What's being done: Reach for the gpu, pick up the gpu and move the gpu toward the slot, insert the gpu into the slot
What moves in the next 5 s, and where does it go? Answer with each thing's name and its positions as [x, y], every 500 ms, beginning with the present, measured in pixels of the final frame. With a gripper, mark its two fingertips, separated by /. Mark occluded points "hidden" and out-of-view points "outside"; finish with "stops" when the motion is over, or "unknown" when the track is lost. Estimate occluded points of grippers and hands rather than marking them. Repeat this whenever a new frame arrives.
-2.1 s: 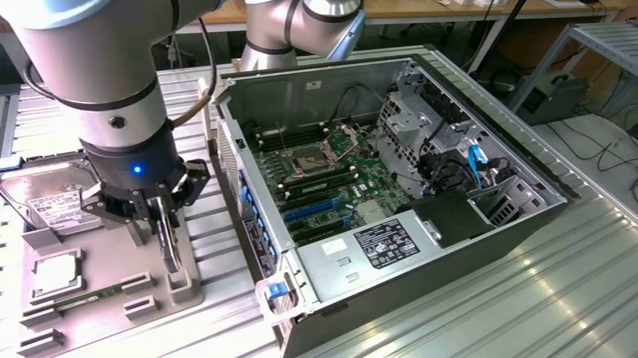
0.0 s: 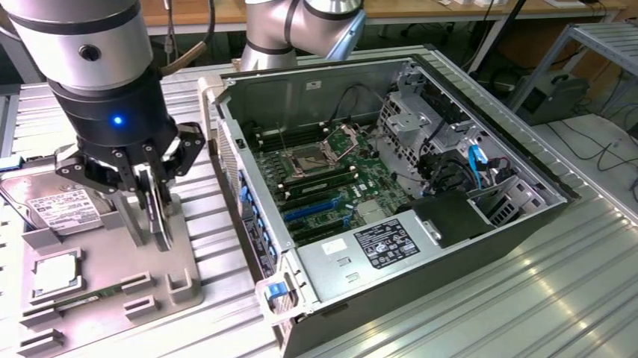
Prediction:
graphics card: [154, 203] [152, 198] [150, 193] [148, 188] [146, 183] [143, 172] [139, 161] [136, 151] [133, 145] [142, 141] [166, 136]
gripper: [165, 198]/[148, 203] [164, 195]/[147, 199] [162, 188]/[144, 192] [160, 184]/[142, 188] [158, 179]/[140, 183] [155, 169]/[136, 173] [152, 159]/[132, 163] [147, 146]/[126, 150] [146, 142]/[125, 146] [156, 140]/[136, 144] [180, 137]/[160, 141]

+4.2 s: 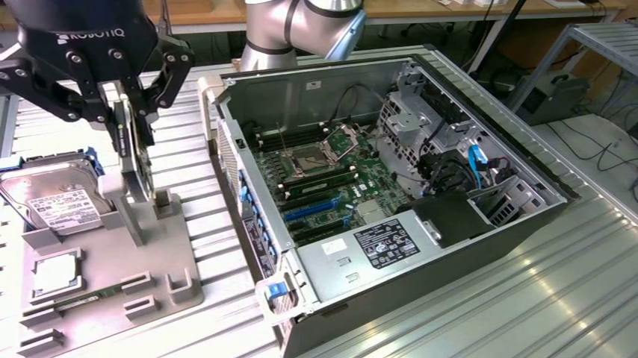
graphics card: [132, 143] [150, 139] [177, 134] [203, 129] [230, 125] [253, 123] [276, 121] [299, 118] [322, 116] [340, 114] [356, 112]
gripper: [147, 142]/[126, 146] [166, 139]/[146, 142] [189, 136]/[170, 140] [216, 133]/[198, 136] [239, 129]/[221, 133] [274, 124]/[259, 127] [293, 121]/[278, 124] [313, 118]/[298, 121] [330, 115]/[316, 118] [346, 113]/[333, 116] [364, 110]/[352, 113]

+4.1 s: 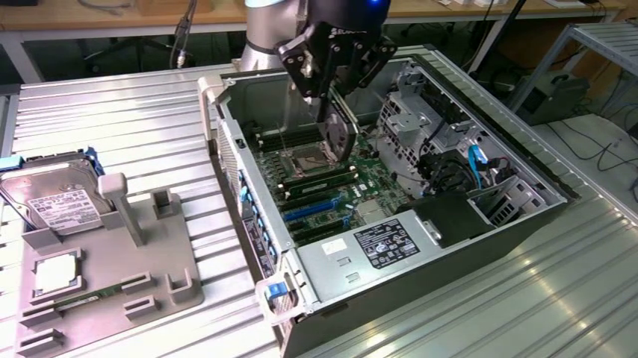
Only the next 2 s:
graphics card: [327, 115] [343, 113] [359, 111] [375, 109] [391, 107]
gripper: [333, 115]/[319, 118] [350, 112]/[337, 115] [367, 110]/[355, 113] [382, 108]/[370, 110] [397, 106]/[386, 108]

